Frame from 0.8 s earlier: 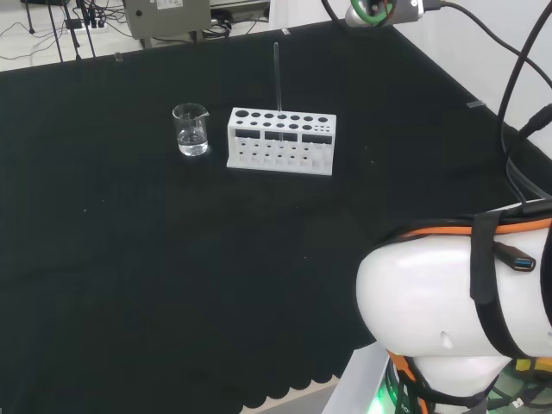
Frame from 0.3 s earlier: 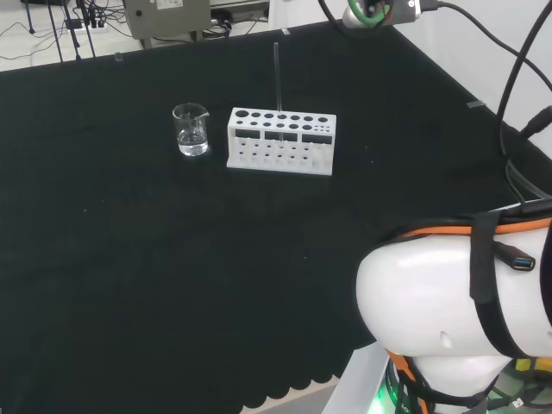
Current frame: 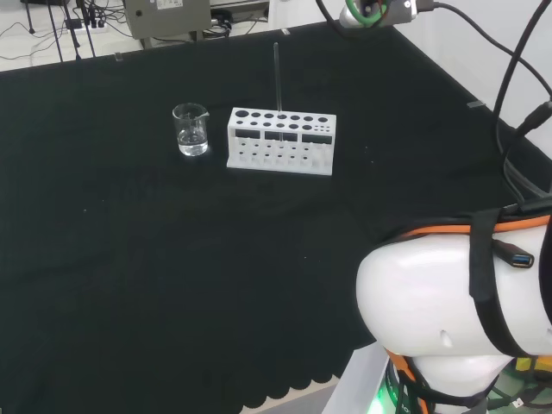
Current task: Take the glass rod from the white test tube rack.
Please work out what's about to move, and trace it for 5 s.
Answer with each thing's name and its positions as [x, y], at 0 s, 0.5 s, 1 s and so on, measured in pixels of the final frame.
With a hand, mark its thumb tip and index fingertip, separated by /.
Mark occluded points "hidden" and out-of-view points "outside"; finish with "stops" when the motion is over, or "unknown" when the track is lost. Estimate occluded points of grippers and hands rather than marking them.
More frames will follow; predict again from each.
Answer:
white robot hand: outside outside outside outside outside outside [267, 22]/[258, 22] [268, 31]/[260, 32] [266, 42]/[258, 44] [268, 54]/[260, 54] [273, 60]/[266, 60]

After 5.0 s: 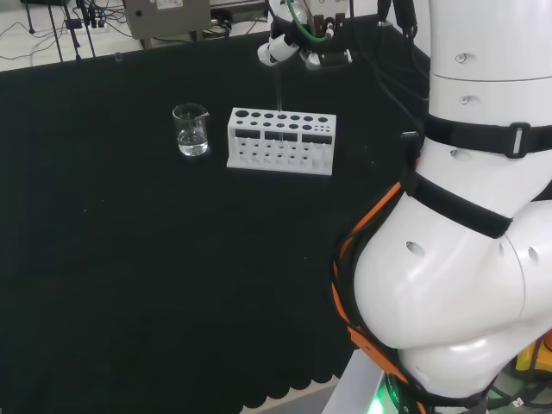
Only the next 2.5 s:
glass rod: [279, 96] [277, 96] [277, 94] [277, 91] [278, 87] [281, 71]
white robot hand: [273, 60]/[266, 60] [278, 68]/[270, 66] [278, 66]/[270, 65] [278, 64]/[271, 64] [279, 60]/[272, 60] [284, 43]/[276, 43]

